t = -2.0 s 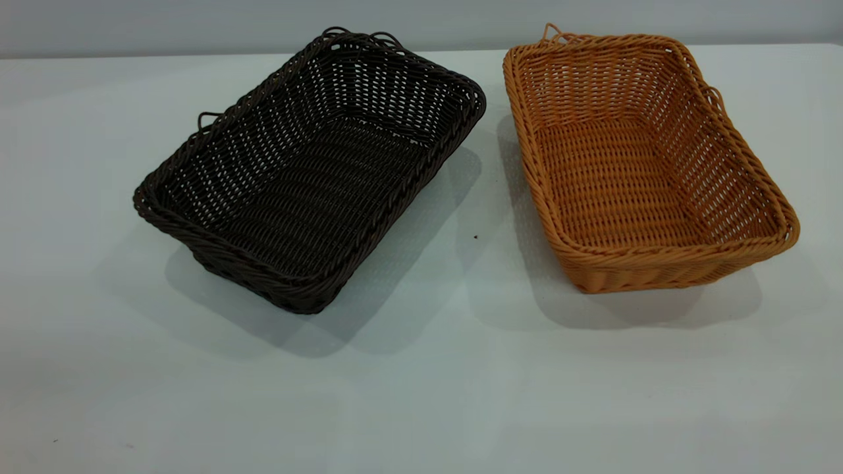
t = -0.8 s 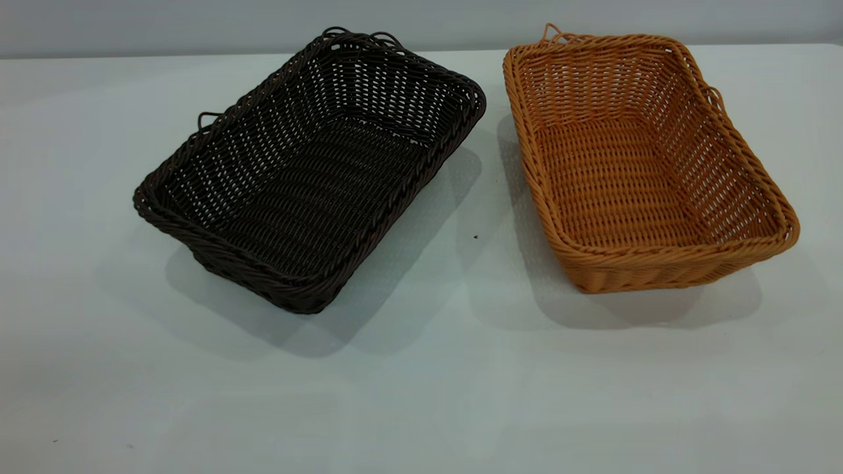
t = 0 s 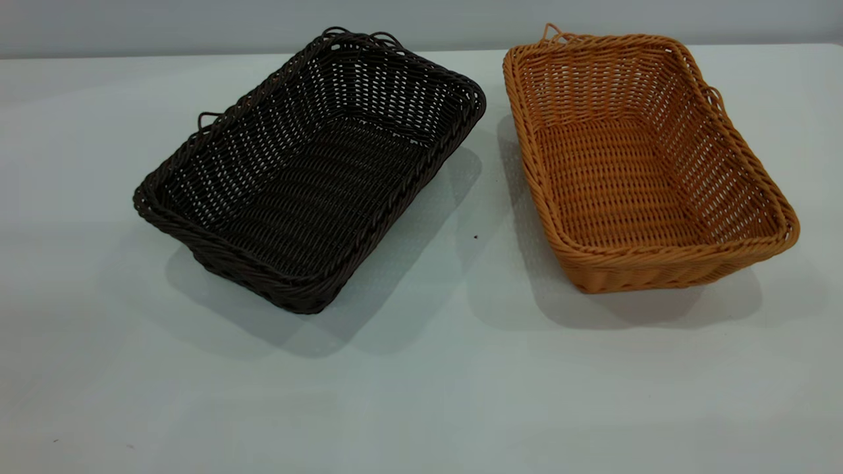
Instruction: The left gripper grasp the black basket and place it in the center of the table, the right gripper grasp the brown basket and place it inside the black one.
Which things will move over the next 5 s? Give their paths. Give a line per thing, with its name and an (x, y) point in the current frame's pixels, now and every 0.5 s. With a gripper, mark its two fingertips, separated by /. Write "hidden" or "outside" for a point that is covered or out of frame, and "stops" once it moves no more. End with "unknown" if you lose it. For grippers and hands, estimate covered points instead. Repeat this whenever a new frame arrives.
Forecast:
black wicker basket: (312, 171) (312, 171) (312, 171) (312, 171) (312, 171) (312, 171) (308, 172) (336, 215) (377, 233) (391, 235) (395, 236)
brown wicker basket: (641, 163) (641, 163) (641, 163) (641, 163) (641, 163) (641, 163) (655, 110) (649, 36) (663, 5) (673, 2) (646, 14)
robot's left gripper: outside outside outside/(32, 16) (134, 41)/(182, 38) (206, 111)/(248, 110) (239, 150)/(273, 153) (256, 143)/(261, 145) (328, 156)/(328, 162) (400, 162)/(399, 169) (418, 130)/(417, 167) outside
robot's right gripper: outside (828, 160)/outside (623, 177)/(660, 253) (604, 244)/(632, 303) (635, 251)/(660, 308) (641, 256)/(663, 305) (685, 224)/(687, 230) (722, 71)/(725, 78) outside outside outside

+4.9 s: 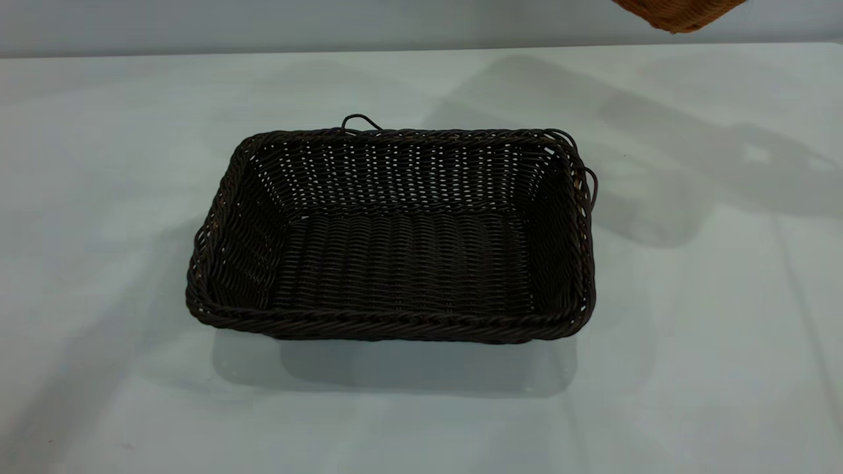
brown wicker basket: (677, 1) (484, 83) (380, 159) (376, 193) (395, 199) stops
robot's right gripper: outside (613, 73)/(619, 75) (546, 166)/(553, 168) (553, 189)/(564, 191) (551, 187)/(598, 194) outside outside outside outside outside outside

